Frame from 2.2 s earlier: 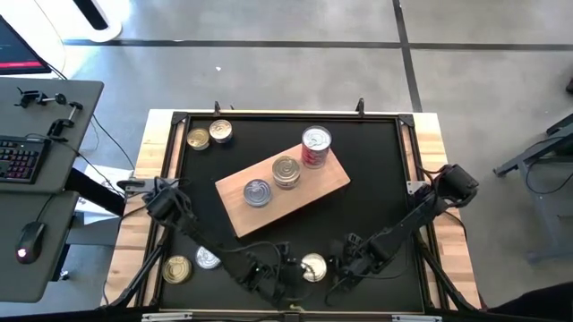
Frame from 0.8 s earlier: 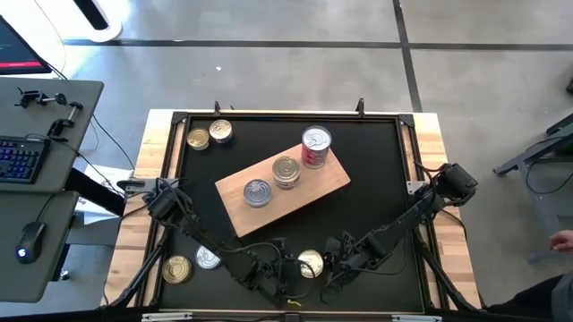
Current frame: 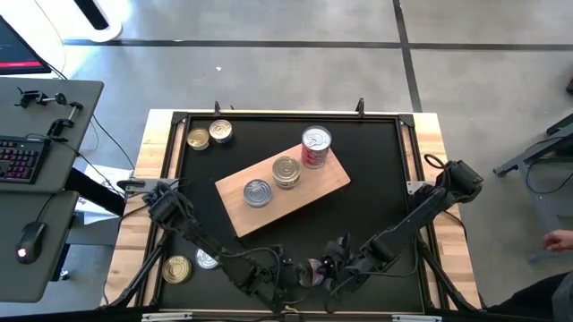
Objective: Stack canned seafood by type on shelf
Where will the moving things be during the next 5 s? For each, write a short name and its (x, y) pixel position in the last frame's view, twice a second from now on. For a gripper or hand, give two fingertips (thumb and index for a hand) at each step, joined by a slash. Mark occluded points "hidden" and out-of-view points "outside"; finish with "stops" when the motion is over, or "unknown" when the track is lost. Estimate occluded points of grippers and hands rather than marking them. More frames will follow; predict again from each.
gold-lidded can with pink and blue label: (311, 273) (315, 280) (319, 284) (319, 284) (318, 281) (317, 277) (316, 273) stops
left gripper: (310, 262)/(305, 284) (315, 269)/(312, 292) (315, 272)/(317, 294) (314, 272)/(318, 294) (314, 269)/(317, 292) (314, 266)/(316, 289) (315, 263)/(314, 285) (312, 262)/(314, 283) (308, 261)/(314, 283) (303, 260)/(315, 283) (273, 272)/(267, 294)
right gripper: (315, 261)/(318, 284) (314, 267)/(321, 290) (322, 268)/(325, 292) (335, 272)/(336, 295) (336, 278)/(336, 301) (340, 281)/(344, 304) (326, 267)/(330, 291) (320, 260)/(321, 284) (321, 260)/(319, 283) stops
hand on the left: (544, 239)/(546, 250) (542, 238)/(544, 249) (544, 237)/(547, 248) (546, 238)/(549, 249) (545, 239)/(547, 250) (542, 245)/(542, 255) (543, 245)/(544, 256) outside outside outside (555, 147)/(557, 155)

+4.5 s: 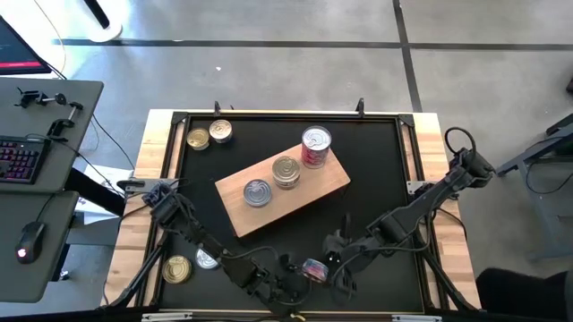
gold-lidded can with pink and blue label: (314, 270) (314, 270) (314, 270) (313, 271) (312, 271) hidden (319, 270) (338, 249) (299, 181) (293, 172) (286, 162)
left gripper: (303, 260)/(315, 283) (271, 273)/(264, 294) (256, 263)/(242, 284) (252, 261)/(240, 280) (249, 266)/(235, 283) (248, 267)/(235, 284) (235, 266)/(224, 285) (232, 260)/(222, 275) (239, 252)/(227, 270) (241, 255)/(228, 271) (242, 257)/(229, 273)
right gripper: (322, 260)/(316, 282) (321, 261)/(314, 282) (321, 260)/(314, 282) (316, 260)/(311, 282) (311, 260)/(310, 282) (308, 260)/(307, 282) (316, 259)/(316, 281) (340, 237)/(342, 262) (303, 171)/(299, 192) (297, 162)/(292, 184) (291, 153)/(285, 175)
hand on the left: outside (555, 147)/(557, 155) (538, 96)/(533, 84) (505, 60)/(504, 41) (457, 24)/(449, 21) outside outside outside outside outside outside

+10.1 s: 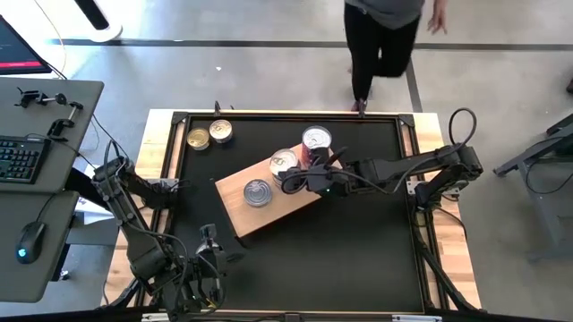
short silver can: (209, 256) (209, 256) (209, 256) (209, 256) (209, 256) (209, 256) (209, 256) (209, 256) hidden (245, 274) (283, 275)
left gripper: (244, 256)/(231, 271) (244, 256)/(231, 271) (244, 256)/(231, 271) (244, 256)/(231, 271) (226, 257)/(228, 279) (212, 257)/(219, 282) (202, 257)/(204, 280) (216, 249)/(202, 267) (223, 254)/(208, 272) (251, 264)/(239, 285) (286, 264)/(279, 286)
right gripper: (289, 155)/(284, 177) (290, 156)/(285, 178) (290, 155)/(284, 180) (300, 155)/(292, 185) (311, 174)/(291, 205) (318, 190)/(293, 222) (319, 202)/(297, 234) (337, 220)/(328, 250) (353, 238)/(345, 267) (359, 243)/(354, 274) (358, 242)/(353, 272)
hand on the right: (428, 28)/(433, 34) (426, 63)/(431, 75) (417, 63)/(419, 77) (502, 82)/(503, 89) (525, 154)/(527, 167) (544, 215)/(548, 229) (561, 267)/(566, 277) (553, 243)/(546, 254) (553, 260)/(545, 272) (557, 271)/(559, 285) (554, 256)/(564, 266)

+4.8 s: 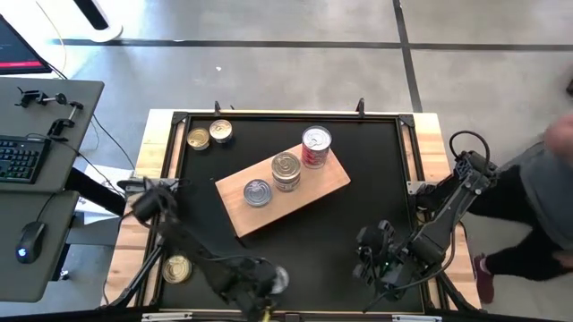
short silver can: (276, 280) (295, 268) (314, 255) (321, 250) (321, 250) (320, 252) (318, 254) (315, 257) (313, 251) (312, 245) (310, 240)
left gripper: (279, 268)/(270, 291) (295, 257)/(291, 279) (311, 245)/(312, 267) (318, 240)/(321, 262) (319, 240)/(320, 262) (318, 241)/(319, 263) (315, 244)/(317, 265) (312, 246)/(316, 267) (310, 243)/(317, 264) (308, 241)/(318, 260) (306, 238)/(319, 256)
right gripper: (360, 242)/(355, 273) (355, 241)/(350, 271) (349, 240)/(346, 268) (339, 239)/(340, 265) (333, 239)/(336, 264) (331, 242)/(334, 266) (329, 247)/(331, 270) (328, 251)/(328, 275) (322, 243)/(322, 266) (316, 235)/(317, 257) (310, 227)/(312, 249)

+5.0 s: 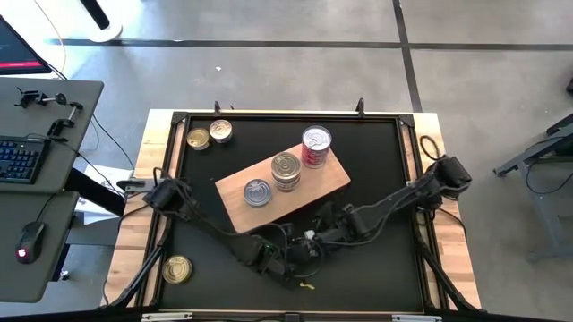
short silver can: (310, 240) (310, 237) (310, 235) hidden hidden (312, 239) (308, 250) hidden hidden hidden (270, 236)
left gripper: (306, 238)/(319, 256) (301, 241)/(318, 263) (296, 244)/(318, 270) (290, 256)/(301, 280) (284, 271)/(280, 292) (286, 268)/(280, 291) (282, 277)/(274, 297) (256, 291)/(252, 309) (255, 297)/(248, 314) (238, 286)/(231, 305) (227, 261)/(222, 265)
right gripper: (310, 227)/(312, 249) (315, 230)/(314, 253) (320, 234)/(317, 258) (315, 225)/(313, 249) (308, 214)/(307, 238) (313, 225)/(307, 247) (313, 240)/(304, 261) (307, 242)/(303, 263) (295, 238)/(295, 259) (297, 240)/(297, 261) (269, 224)/(272, 248)

